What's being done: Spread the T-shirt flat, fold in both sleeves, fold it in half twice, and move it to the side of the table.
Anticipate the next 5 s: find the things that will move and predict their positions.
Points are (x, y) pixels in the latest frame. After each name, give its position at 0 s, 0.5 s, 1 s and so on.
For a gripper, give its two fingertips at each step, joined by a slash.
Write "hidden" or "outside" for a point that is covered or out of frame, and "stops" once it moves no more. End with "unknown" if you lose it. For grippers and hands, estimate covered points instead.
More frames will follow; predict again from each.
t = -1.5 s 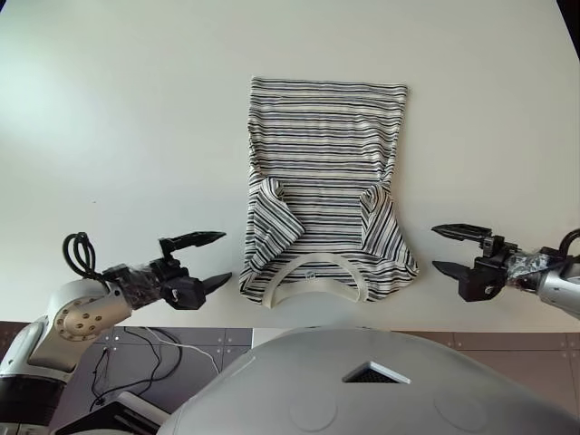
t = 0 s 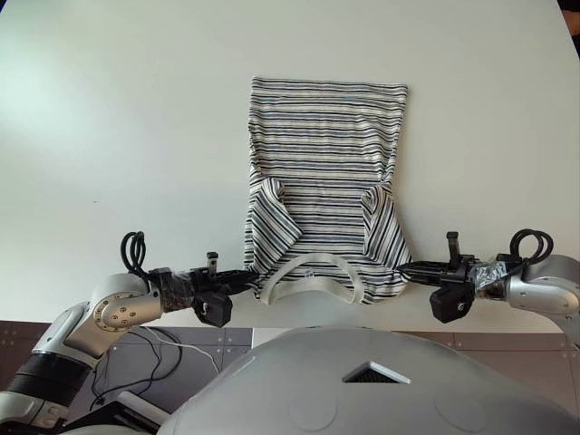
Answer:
black and white striped T-shirt: (325, 189) (322, 177) (319, 157) (319, 128) (318, 123) (318, 148) (319, 178) (293, 223) (291, 205) (303, 182) (324, 165)
left gripper: (259, 274)/(255, 285) (262, 225)/(259, 236) (260, 147)/(260, 157) (250, 97)/(254, 105) (238, 80)/(256, 95) (209, 89)/(246, 109) (176, 104)/(233, 128) (149, 96)/(233, 130) (100, 82)/(193, 98) (103, 79)/(193, 94) (184, 123)/(237, 162)
right gripper: (396, 267)/(402, 275) (404, 202)/(408, 212) (404, 128)/(406, 138) (401, 71)/(398, 80) (397, 54)/(380, 76) (381, 103)/(368, 130) (363, 167)/(357, 196) (329, 161)/(315, 200) (306, 132)/(294, 157) (327, 104)/(311, 125) (403, 126)/(386, 153)

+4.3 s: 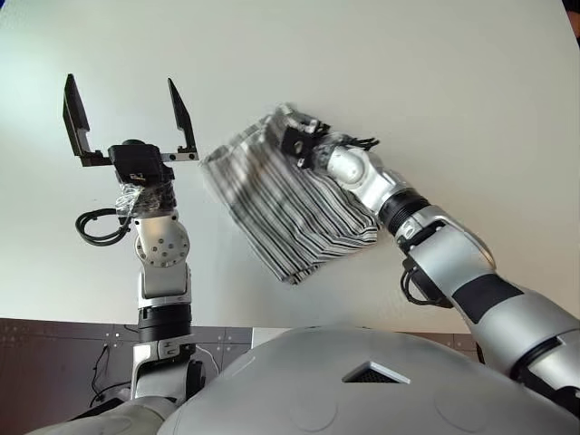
black and white striped T-shirt: (290, 194) (324, 165) (324, 165) (324, 165) (324, 165) (324, 165) (318, 186) (312, 207) (309, 183) (307, 159) (304, 135)
left gripper: (71, 73)/(169, 78) (150, 87)/(227, 119) (235, 178)/(250, 227) (254, 184)/(260, 226) (273, 191)/(270, 226) (292, 198)/(280, 226) (290, 228)/(279, 250) (287, 259)/(277, 274) (284, 201)/(280, 218) (280, 142)/(283, 161) (276, 83)/(286, 105)
right gripper: (292, 114)/(282, 130) (379, 90)/(354, 118) (440, 179)/(434, 206) (413, 190)/(412, 214) (386, 201)/(390, 223) (359, 211)/(368, 232) (367, 227)/(374, 244) (376, 244)/(381, 256) (374, 174)/(367, 196) (372, 104)/(353, 137) (371, 34)/(339, 78)

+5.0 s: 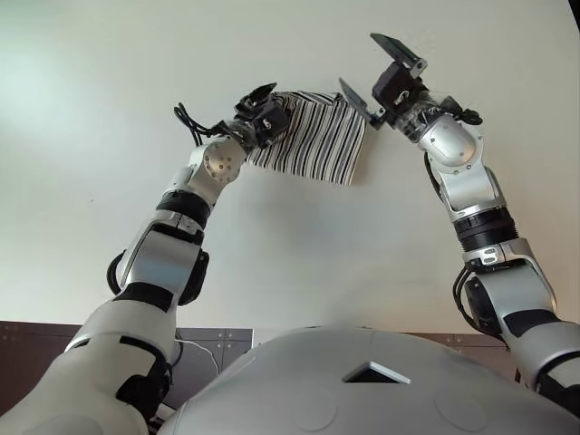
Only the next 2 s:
black and white striped T-shirt: (304, 135) (295, 133) (336, 114) (490, 129) (520, 132)
left gripper: (276, 83)/(286, 105) (235, 47)/(264, 74) (120, 73)/(157, 64) (148, 92)/(188, 84) (185, 94)/(226, 89)
right gripper: (371, 34)/(339, 78) (311, 94)/(294, 131) (337, 86)/(317, 118) (514, 111)/(482, 115) (462, 84)/(415, 93)

